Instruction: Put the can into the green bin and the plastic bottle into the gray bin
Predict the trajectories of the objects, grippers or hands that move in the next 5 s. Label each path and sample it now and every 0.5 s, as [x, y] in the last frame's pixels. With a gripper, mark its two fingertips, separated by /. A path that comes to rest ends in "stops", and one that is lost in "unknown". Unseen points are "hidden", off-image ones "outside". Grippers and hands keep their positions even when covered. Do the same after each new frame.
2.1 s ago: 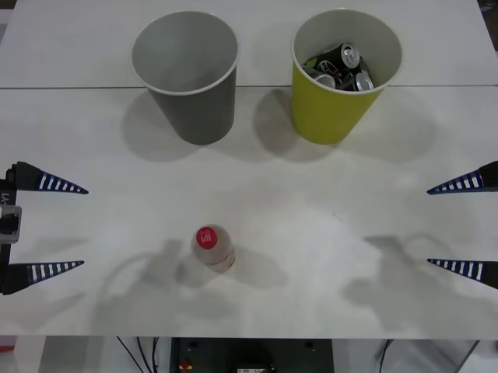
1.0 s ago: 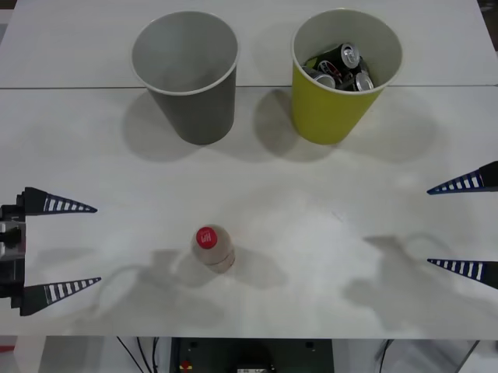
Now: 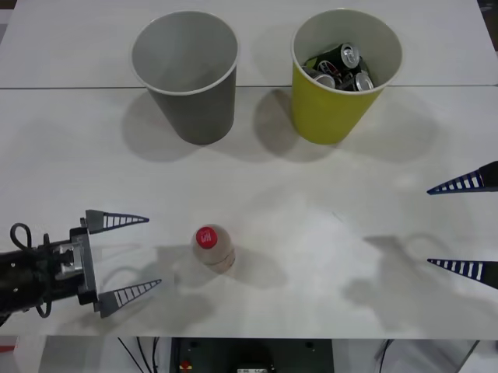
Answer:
plastic bottle with red cap: [213, 249] [213, 249] [213, 249] [213, 249] [213, 249] [215, 248] [218, 243] [199, 234] [159, 224] [106, 204] [62, 167]
robot's left gripper: [157, 279]/[146, 224] [185, 275]/[171, 221] [208, 273]/[193, 220] [226, 272]/[211, 219] [239, 267]/[225, 215] [242, 255]/[234, 225] [238, 245]/[236, 235] [219, 235]/[217, 225] [179, 226]/[176, 217] [126, 211]/[122, 202] [81, 179]/[77, 170]

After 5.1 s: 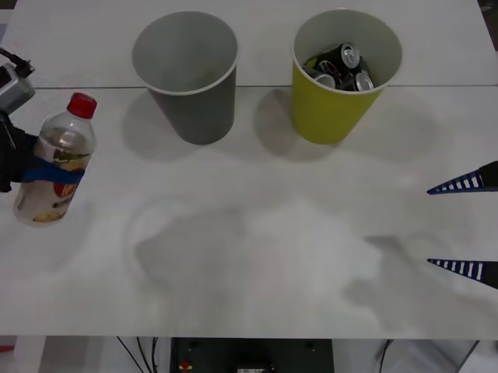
plastic bottle with red cap: [56, 162] [87, 113] [117, 63] [147, 17] [177, 8] [184, 38] [191, 82] [198, 78] [208, 96] [209, 90] [205, 96]
robot's left gripper: [79, 172]/[74, 164] [83, 121]/[79, 113] [113, 59]/[108, 52] [160, 18]/[153, 12] [191, 8]/[183, 2] [205, 15]/outside [166, 28]/[135, 4] [107, 67]/[84, 34] [78, 134]/[63, 85] [64, 190]/[60, 131] [66, 234]/[66, 170]

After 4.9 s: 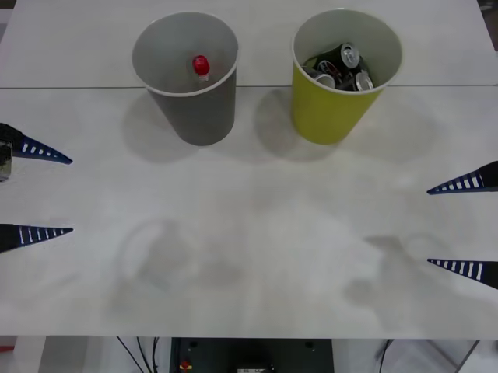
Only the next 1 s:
robot's left gripper: [66, 229]/[66, 167] [73, 258]/[76, 194] [78, 274]/[85, 209]

